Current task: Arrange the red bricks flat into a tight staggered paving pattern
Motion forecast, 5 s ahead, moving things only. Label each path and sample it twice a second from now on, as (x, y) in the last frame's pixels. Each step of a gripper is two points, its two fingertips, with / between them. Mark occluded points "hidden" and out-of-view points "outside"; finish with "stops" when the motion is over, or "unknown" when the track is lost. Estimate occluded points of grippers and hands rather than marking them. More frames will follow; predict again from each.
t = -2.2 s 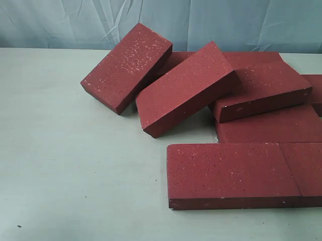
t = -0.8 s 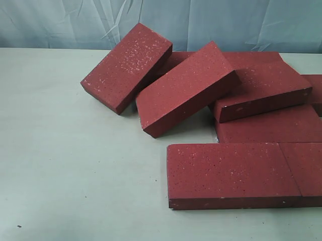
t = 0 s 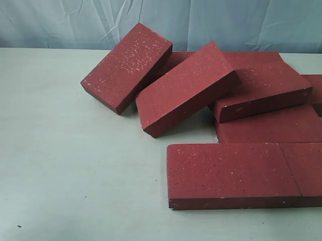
red brick with dense white speckles: (127, 68) (127, 68) (127, 68) (127, 68) (127, 68) (127, 68) (128, 74) (128, 74) (128, 74) (127, 75) (127, 77)
red brick: (187, 89) (187, 89) (187, 89) (187, 89) (187, 89) (187, 89) (135, 119) (135, 119) (134, 119) (119, 120) (94, 121)
red brick with chipped edge: (256, 90) (256, 90) (256, 90) (256, 90) (256, 90) (256, 90) (256, 90) (256, 90) (256, 90) (231, 83) (191, 76)
robot's right gripper: outside outside outside outside (294, 51)/(294, 51) (241, 47)/(241, 47) (167, 83)/(167, 83) (169, 98)/(169, 98) (188, 119)/(188, 119) (168, 127)/(168, 127) (140, 137)/(140, 137)

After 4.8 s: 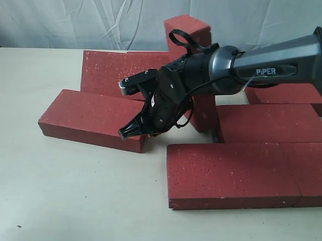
red brick with chipped edge: (194, 74) (186, 78) (205, 83) (206, 83) (209, 83) (208, 83) (208, 83) (208, 83) stops
robot's right gripper: (144, 135)/(144, 135) (136, 134)/(136, 134) (120, 87)/(120, 87) (126, 89)/(126, 89) (143, 102)/(143, 102) (158, 108)/(158, 108) (200, 89)/(200, 89) (245, 68)/(245, 68) (241, 93)/(241, 93) (239, 80)/(239, 80) (245, 68)/(245, 68)

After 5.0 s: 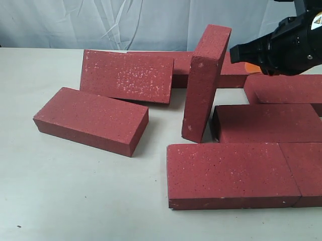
red brick: (92, 121) (92, 121) (92, 121) (92, 121) (92, 121) (92, 121) (92, 121) (92, 121) (92, 121) (78, 116) (44, 100)
red brick with chipped edge: (205, 83) (205, 83) (187, 81) (160, 90) (153, 92) (152, 92) (152, 92) (152, 92) (152, 92) (146, 93) (135, 100)
robot's left gripper: outside outside outside outside outside outside (44, 119)/(44, 119) (101, 111)/(102, 111) (147, 130)/(147, 130) (130, 139)/(130, 139) (71, 124)/(71, 124)
robot's right gripper: (245, 68)/(245, 68) (237, 64)/(237, 64) (198, 62)/(198, 62) (161, 75)/(161, 75) (178, 108)/(178, 108) (180, 101)/(180, 101) (190, 100)/(190, 100) (189, 100)/(189, 100) (202, 80)/(202, 80) stops

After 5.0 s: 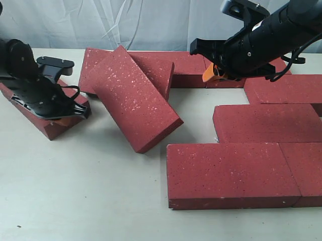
red brick with dense white speckles: (126, 78) (126, 78) (126, 78) (126, 78) (126, 78) (126, 78) (126, 78) (124, 79) (119, 83) stops
red brick: (44, 100) (43, 100) (43, 99) (40, 100) (36, 100) (34, 100) (32, 100) stops
red brick with chipped edge: (135, 100) (135, 100) (135, 100) (124, 110) (114, 119) (109, 125) (104, 131) (100, 135) stops
robot's left gripper: (71, 124)/(71, 124) (67, 86)/(67, 86) (136, 48)/(137, 49) (162, 65)/(162, 65) (135, 93)/(135, 93) (110, 103)/(111, 103) (106, 84)/(106, 84) (120, 39)/(120, 39) (96, 74)/(96, 75) (67, 50)/(67, 50) (67, 73)/(67, 73)
robot's right gripper: (203, 79)/(203, 79) (203, 79)/(203, 79) (203, 78)/(203, 78) (203, 78)/(203, 78) (203, 78)/(203, 78) (203, 78)/(203, 78) (203, 79)/(203, 79) (202, 83)/(202, 83) (199, 89)/(199, 89) stops

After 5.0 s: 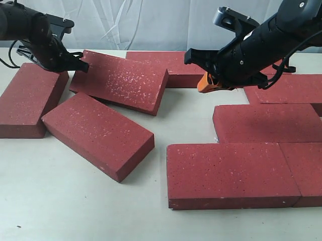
red brick with dense white speckles: (119, 83) (127, 85) (135, 87) (141, 89) (141, 93) (141, 96) (141, 99) (141, 99) (141, 99) (152, 99) (162, 99)
red brick with chipped edge: (99, 136) (102, 143) (105, 150) (108, 156) stops
robot's left gripper: (67, 73)/(67, 73) (75, 90)/(75, 90) (90, 96)/(90, 96) (99, 60)/(99, 60) (141, 46)/(141, 46) (145, 63)/(145, 63) (126, 61)/(126, 61) (94, 84)/(94, 84) (98, 102)/(98, 102) (108, 102)/(108, 102) (117, 102)/(117, 102)
robot's right gripper: (198, 89)/(198, 89) (198, 89)/(198, 89) (198, 89)/(198, 89) (198, 89)/(198, 89) (198, 88)/(198, 88) (197, 87)/(197, 87) (197, 87)/(197, 87) (193, 92)/(193, 92) (179, 118)/(179, 118) (182, 118)/(182, 118) (185, 116)/(185, 116)

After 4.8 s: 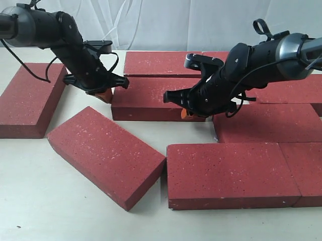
red brick with dense white speckles: (158, 99) (166, 98) (166, 98) (167, 96) (167, 96) (176, 96) (189, 96) (201, 96) (208, 96) stops
robot's left gripper: (114, 102)/(114, 102) (121, 101)/(121, 101) (122, 99)/(122, 99) (116, 101)/(117, 101) (119, 102)/(119, 102) (131, 105)/(132, 105) (147, 104)/(147, 104) (159, 108)/(159, 108) (167, 106)/(167, 106) (167, 106)/(167, 106) (145, 99)/(145, 99)
robot's right gripper: (183, 117)/(183, 117) (190, 114)/(190, 114) (191, 113)/(191, 113) (194, 112)/(194, 112) (195, 112)/(195, 112) (207, 106)/(207, 106) (245, 83)/(245, 83) (243, 82)/(243, 82) (243, 81)/(243, 81) stops

